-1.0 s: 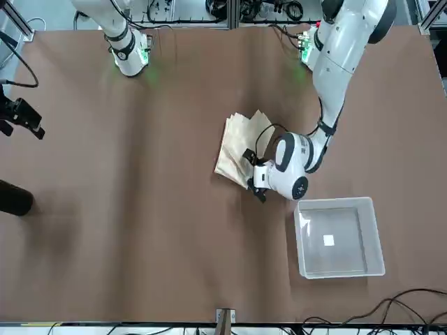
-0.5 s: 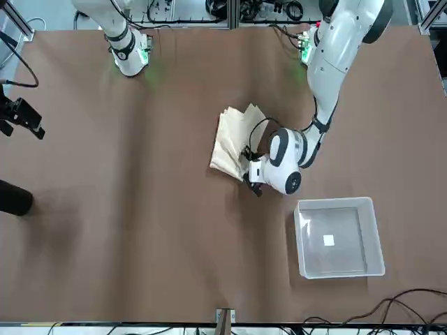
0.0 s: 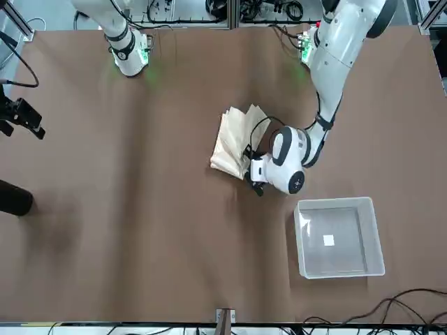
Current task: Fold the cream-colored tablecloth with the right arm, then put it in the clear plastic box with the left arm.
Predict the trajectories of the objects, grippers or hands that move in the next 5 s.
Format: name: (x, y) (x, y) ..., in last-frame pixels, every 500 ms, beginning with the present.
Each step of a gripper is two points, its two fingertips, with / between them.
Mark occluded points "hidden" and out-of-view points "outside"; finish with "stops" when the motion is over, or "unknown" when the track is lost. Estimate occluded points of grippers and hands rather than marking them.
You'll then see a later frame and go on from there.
cream-colored tablecloth: (238, 142) (253, 142) (268, 144) (288, 155) (316, 172) (333, 193) (333, 221) (343, 240) (339, 233) (338, 224) (342, 224)
right gripper: (244, 154)/(245, 161) (257, 151)/(258, 157) (271, 150)/(273, 155) (294, 159)/(297, 164) (322, 173)/(325, 177) (340, 189)/(343, 194) (342, 212)/(345, 217) (343, 233)/(346, 236) (338, 229)/(343, 232) (336, 222)/(340, 224) (337, 221)/(341, 223)

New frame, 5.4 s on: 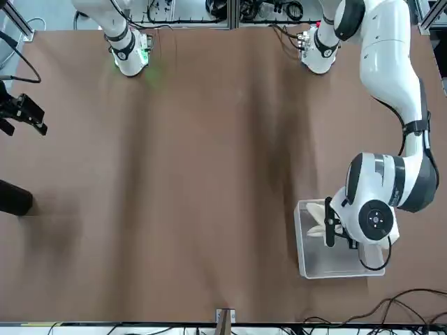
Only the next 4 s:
cream-colored tablecloth: (346, 223) (344, 225) (344, 230) (344, 235) (341, 239) stops
right gripper: (338, 221)/(342, 223) (336, 222)/(340, 224) (335, 229)/(339, 231) (330, 232)/(342, 238) (328, 230)/(349, 241) (335, 210)/(359, 223) (351, 166)/(379, 175) (378, 135)/(411, 141) (383, 126)/(416, 129)

